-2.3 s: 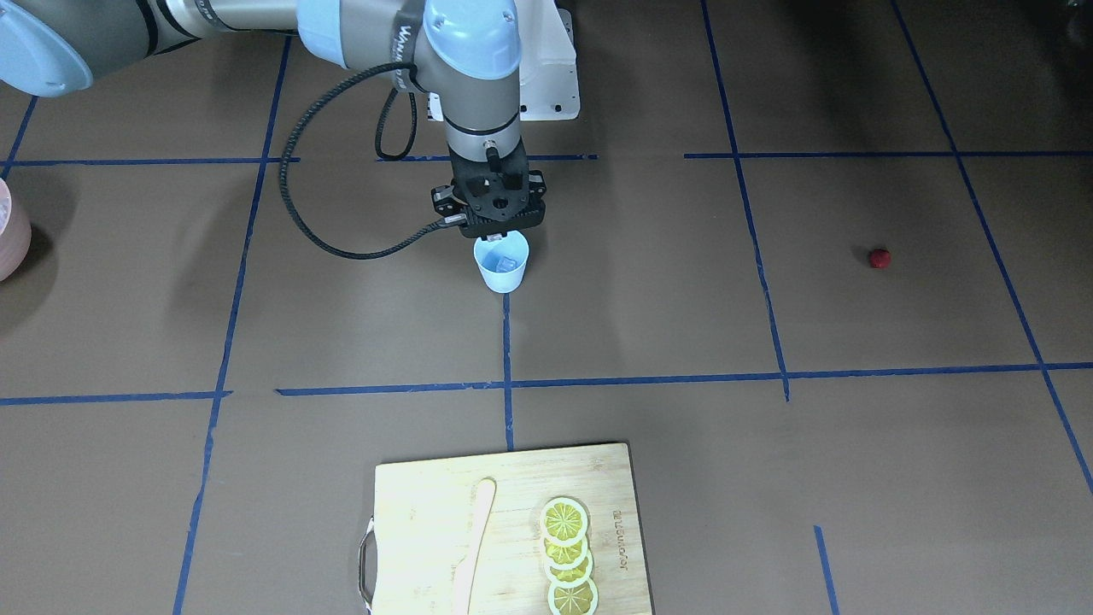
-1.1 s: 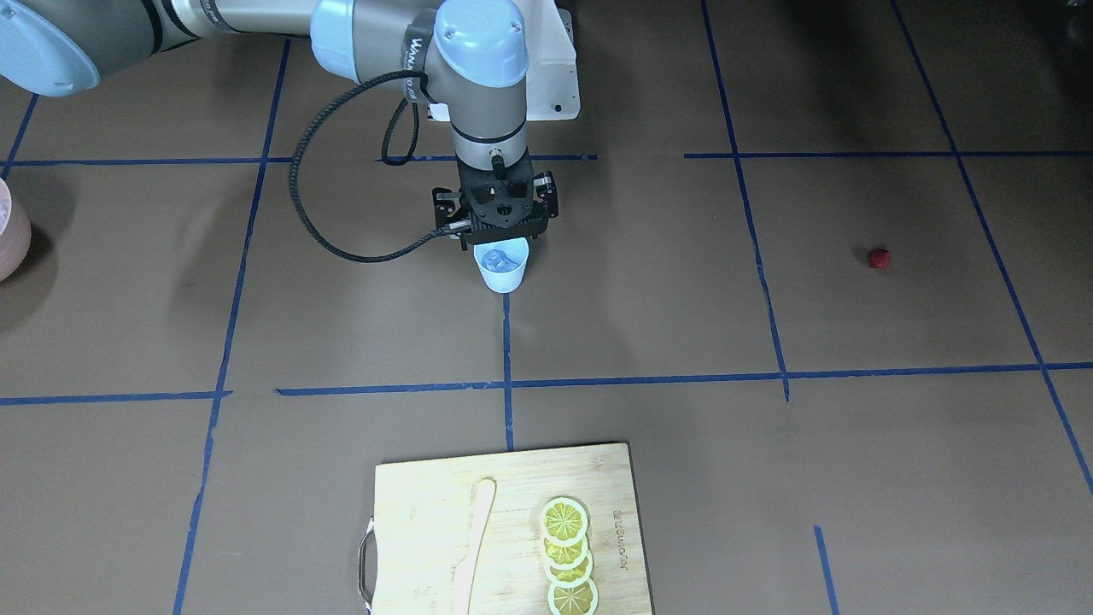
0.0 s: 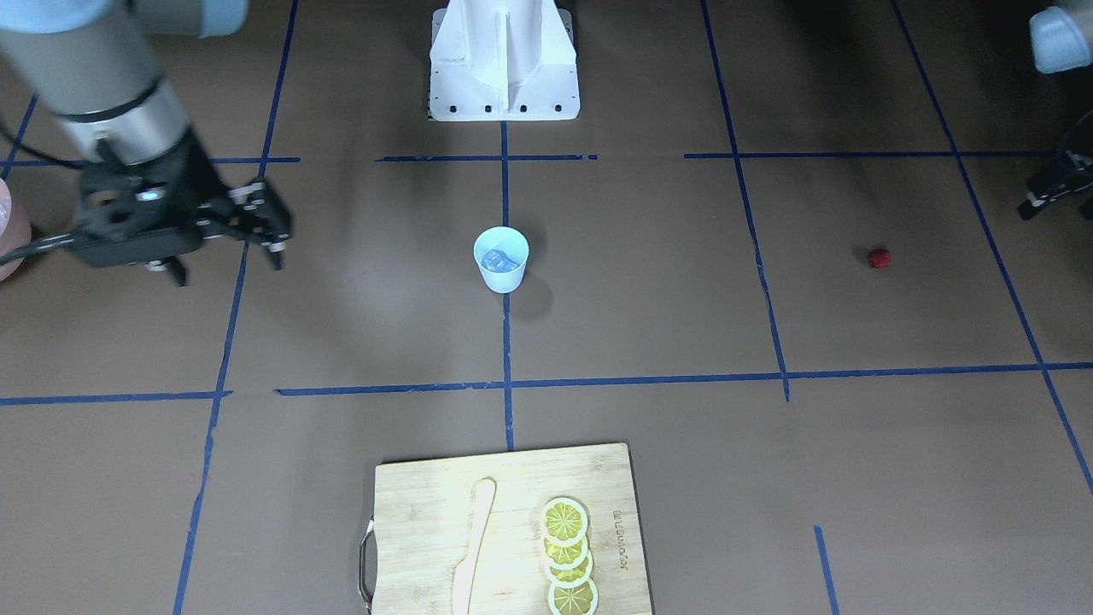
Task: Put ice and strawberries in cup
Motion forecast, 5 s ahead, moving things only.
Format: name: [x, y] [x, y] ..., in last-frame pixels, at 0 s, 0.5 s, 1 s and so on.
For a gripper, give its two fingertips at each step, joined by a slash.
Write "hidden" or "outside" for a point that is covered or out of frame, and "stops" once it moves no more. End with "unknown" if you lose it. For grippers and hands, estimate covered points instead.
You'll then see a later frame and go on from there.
red strawberry: [878, 258] [878, 258] [878, 258] [878, 258] [880, 260] [882, 261] [880, 257] [857, 240] [802, 229] [694, 229] [585, 234]
right gripper: [1025, 215]/[1086, 215] [967, 232]/[1026, 230] [910, 249]/[966, 245] [865, 263]/[919, 257] [863, 268]/[912, 262] [868, 268]/[901, 264] [869, 264]/[888, 263] [845, 246]/[866, 245] [790, 236]/[812, 232] [682, 237]/[706, 232] [574, 241]/[597, 236]

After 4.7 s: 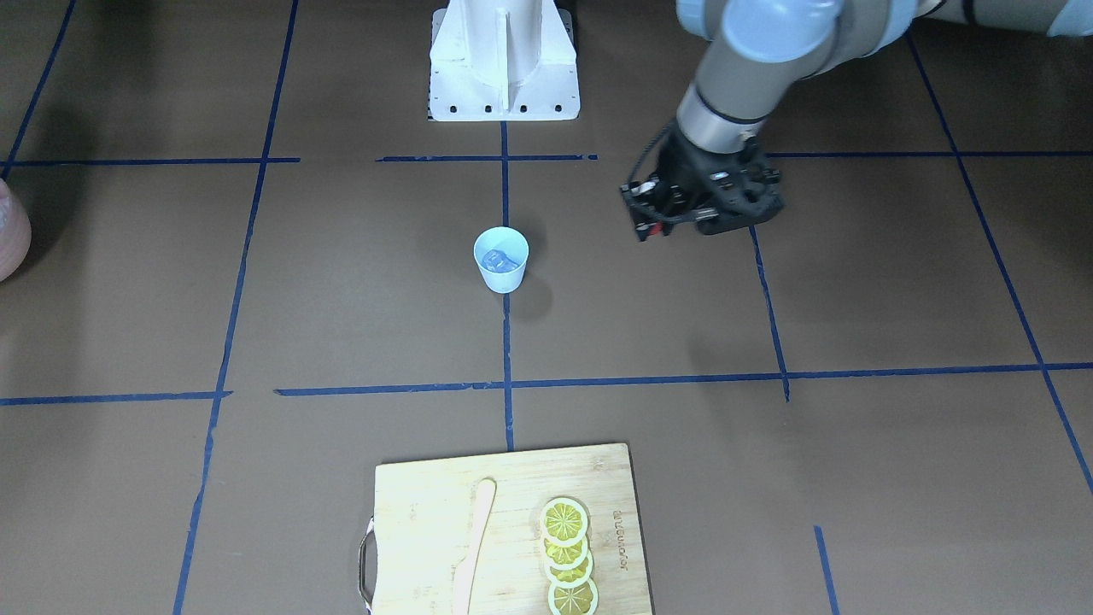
red strawberry: [654, 229] [544, 237] hidden hidden hidden [507, 266] stops
right gripper: [642, 237]/[666, 232] [534, 244]/[556, 239] [504, 254]/[525, 251] [489, 256]/[512, 255] [492, 235]/[525, 231] [543, 223]/[590, 218] [700, 233]/[766, 232] [856, 242]/[936, 245] [997, 255]/[1060, 254] outside outside

